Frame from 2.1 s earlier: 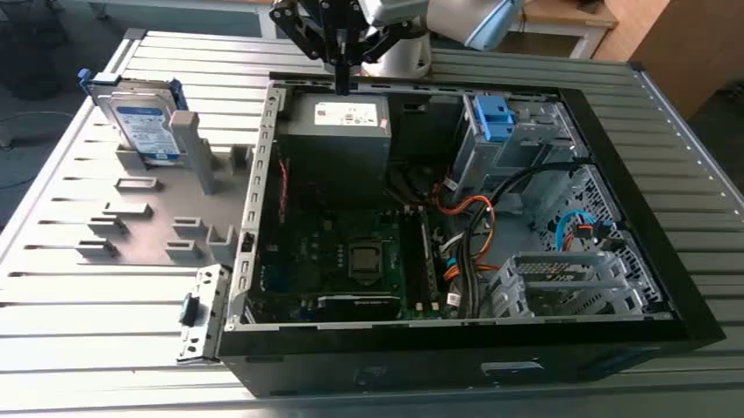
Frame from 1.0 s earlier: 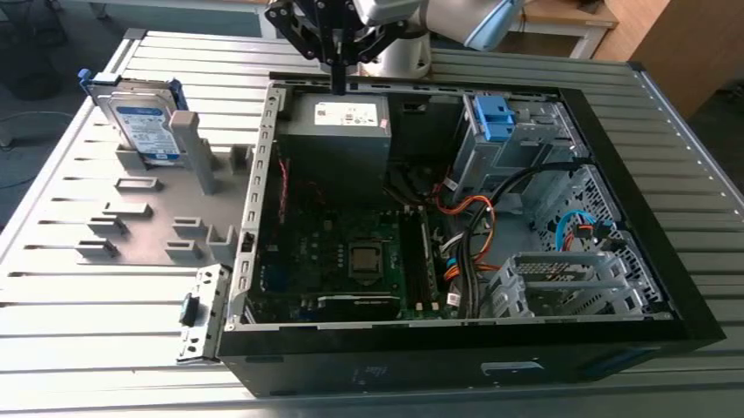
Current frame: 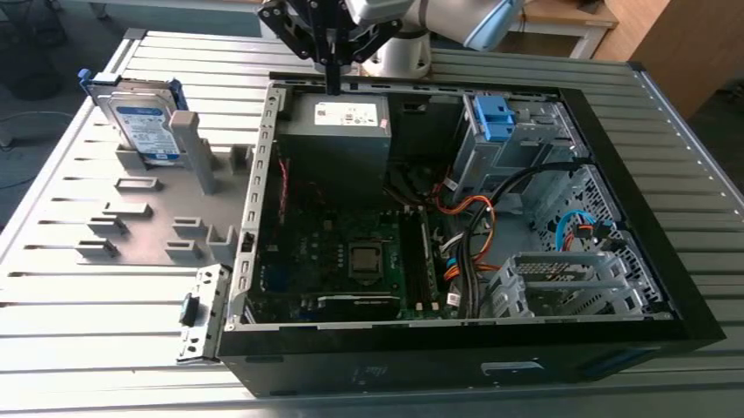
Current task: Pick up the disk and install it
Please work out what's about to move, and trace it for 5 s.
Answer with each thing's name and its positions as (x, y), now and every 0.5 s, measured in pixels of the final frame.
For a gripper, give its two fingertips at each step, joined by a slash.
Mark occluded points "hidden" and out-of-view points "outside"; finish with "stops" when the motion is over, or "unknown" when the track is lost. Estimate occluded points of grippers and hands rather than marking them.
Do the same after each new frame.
gripper: (336, 91)/(335, 91) (331, 90)/(331, 90) (327, 90)/(326, 90) (322, 90)/(322, 90) (319, 90)/(319, 90) (316, 90)/(316, 90) (314, 90)/(313, 90) (311, 90)/(311, 90) (310, 89)/(309, 89) stops

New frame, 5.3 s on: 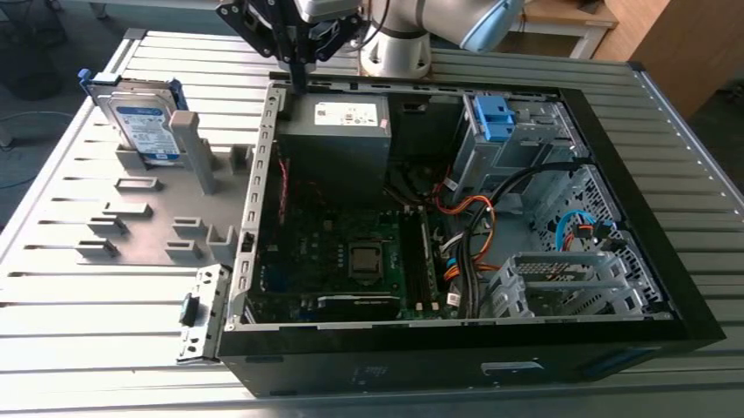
gripper: (303, 89)/(302, 89) (301, 89)/(300, 89) (298, 89)/(298, 89) (296, 89)/(295, 89) (293, 89)/(292, 89) (290, 89)/(289, 89) (288, 89)/(288, 89) (286, 88)/(286, 88) stops

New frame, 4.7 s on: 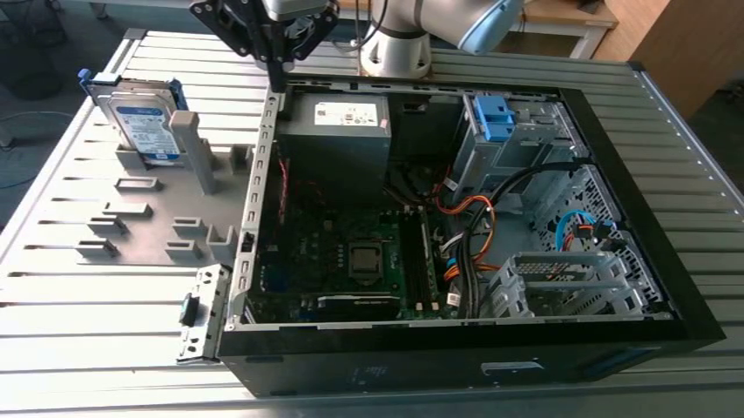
gripper: (282, 88)/(282, 88) (281, 88)/(280, 88) (280, 88)/(279, 88) (279, 88)/(278, 88) (278, 88)/(277, 88) (276, 88)/(275, 88) (274, 88)/(273, 88) (272, 88)/(272, 88) (270, 88)/(270, 88) stops

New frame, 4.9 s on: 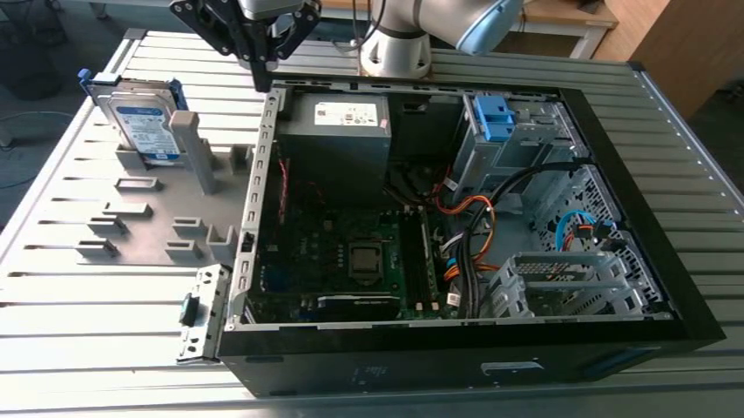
gripper: (267, 88)/(266, 88) (264, 87)/(264, 87) (262, 87)/(262, 87) (260, 87)/(259, 87) (258, 87)/(257, 87) (256, 87)/(255, 87) (254, 87)/(253, 87) (252, 87)/(251, 87) stops

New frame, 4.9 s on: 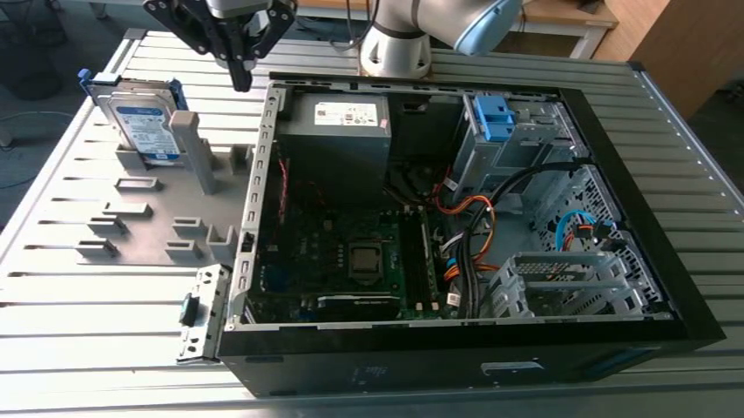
gripper: (246, 87)/(246, 87) (245, 87)/(244, 87) (243, 87)/(242, 87) (241, 87)/(240, 87) (239, 87)/(238, 87) (238, 87)/(237, 87) (235, 87)/(235, 87) stops

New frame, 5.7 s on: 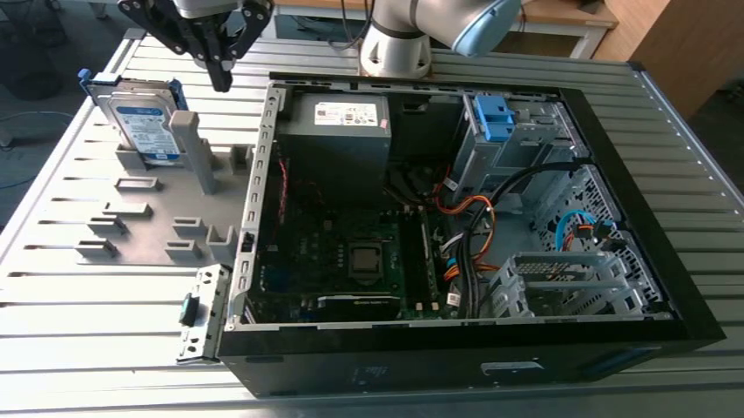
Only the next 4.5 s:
gripper: (226, 87)/(226, 87) (224, 87)/(224, 87) (223, 87)/(222, 87) (221, 88)/(221, 88) (219, 88)/(219, 88) (218, 88)/(217, 88) (217, 89)/(216, 89) (211, 89)/(211, 89) (206, 89)/(205, 89) (201, 89)/(200, 89)

